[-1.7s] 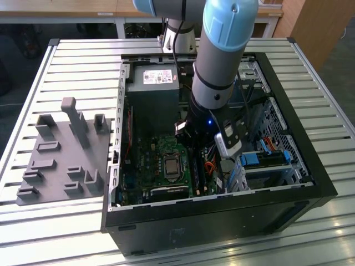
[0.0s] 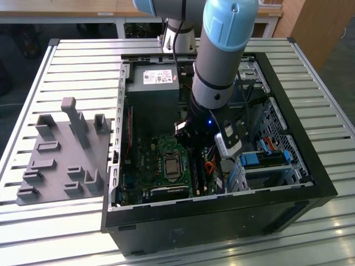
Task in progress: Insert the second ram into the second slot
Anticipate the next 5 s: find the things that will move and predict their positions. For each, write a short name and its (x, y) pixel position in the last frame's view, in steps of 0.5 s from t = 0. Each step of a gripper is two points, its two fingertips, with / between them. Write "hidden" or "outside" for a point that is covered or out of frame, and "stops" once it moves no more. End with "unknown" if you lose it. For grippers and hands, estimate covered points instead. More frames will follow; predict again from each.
black robot gripper: (191, 165)/(198, 165) (192, 163)/(198, 162) (193, 161)/(198, 160) (193, 161)/(197, 161) (193, 162)/(196, 162) (193, 163)/(196, 163) (193, 164)/(196, 164) (193, 164)/(196, 164) (193, 163)/(196, 163) (193, 161)/(197, 161) (194, 158)/(197, 158)

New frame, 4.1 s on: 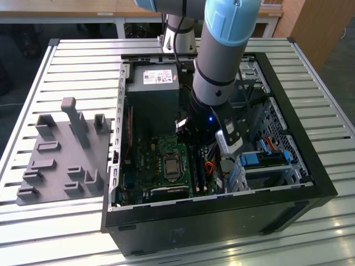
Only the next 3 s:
black robot gripper: (193, 162)/(196, 162) (194, 160)/(197, 160) (194, 158)/(197, 158) (194, 156)/(198, 156) stops

